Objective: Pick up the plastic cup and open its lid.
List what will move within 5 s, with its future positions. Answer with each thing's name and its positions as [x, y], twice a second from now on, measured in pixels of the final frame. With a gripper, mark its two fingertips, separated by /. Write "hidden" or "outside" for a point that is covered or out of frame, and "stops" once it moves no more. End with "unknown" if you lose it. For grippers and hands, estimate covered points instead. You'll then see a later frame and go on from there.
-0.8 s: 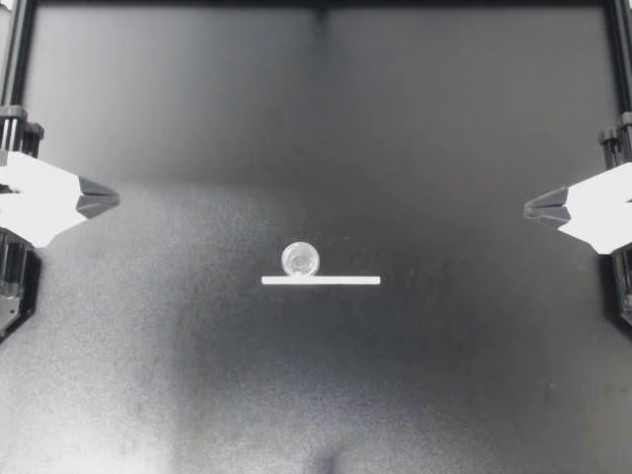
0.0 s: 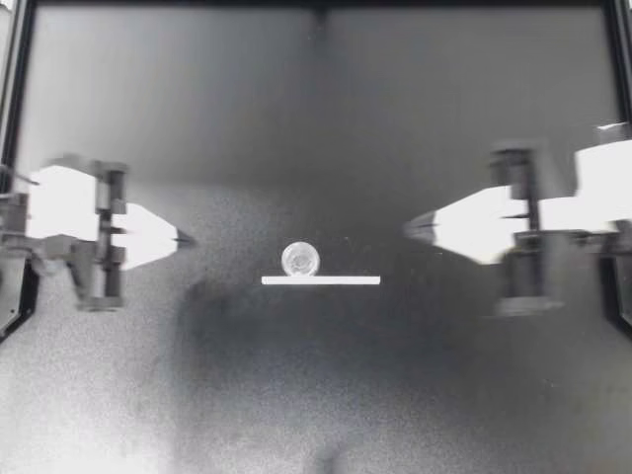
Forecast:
clear plastic cup: [300, 260] [300, 260] [300, 260] [300, 260] [300, 260] [296, 263] [293, 264] [292, 266] [304, 246] [311, 231] [310, 227]
clear round plastic lid: [300, 259] [300, 259] [300, 259] [300, 259] [300, 259] [307, 262] [305, 264] [303, 266] [313, 245] [319, 229] [317, 224]
robot's left gripper: [180, 240]/[180, 240] [224, 246]/[224, 250] [251, 237]/[250, 282] [275, 239]/[274, 285] [290, 242]/[289, 286] [292, 244]/[291, 286] [297, 244]/[295, 287] [297, 256]/[296, 280] [309, 241]/[309, 268] [312, 220]/[312, 248] [311, 218]/[310, 246]
robot's right gripper: [422, 229]/[422, 229] [345, 250]/[345, 250] [314, 262]/[314, 262] [306, 257]/[306, 257] [311, 261]/[311, 261] [322, 264]/[322, 264] [312, 265]/[312, 265] [315, 264]/[315, 264] [370, 226]/[370, 226] [377, 259]/[375, 216] [350, 244]/[347, 206]

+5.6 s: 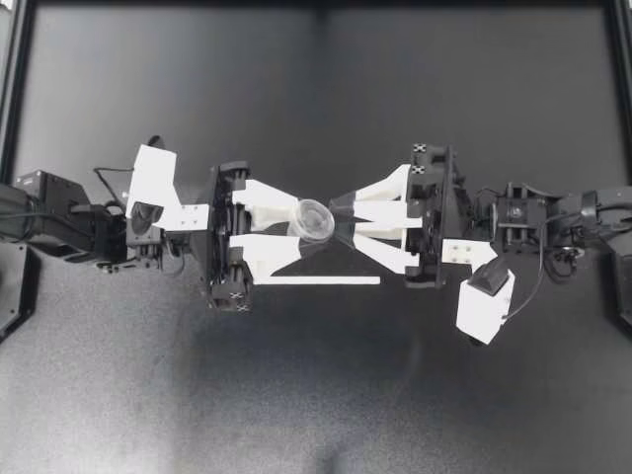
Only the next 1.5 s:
clear plastic cup: [309, 223] [297, 224] [286, 225] [276, 226]
clear round plastic lid: [315, 219] [316, 214] [316, 208] [317, 203]
robot's left gripper: [309, 219]/[308, 246] [306, 225]/[305, 253] [288, 224]/[286, 253] [275, 221]/[274, 252]
robot's right gripper: [340, 237]/[339, 197] [361, 226]/[371, 179] [364, 265]/[365, 210] [364, 266]/[365, 214]

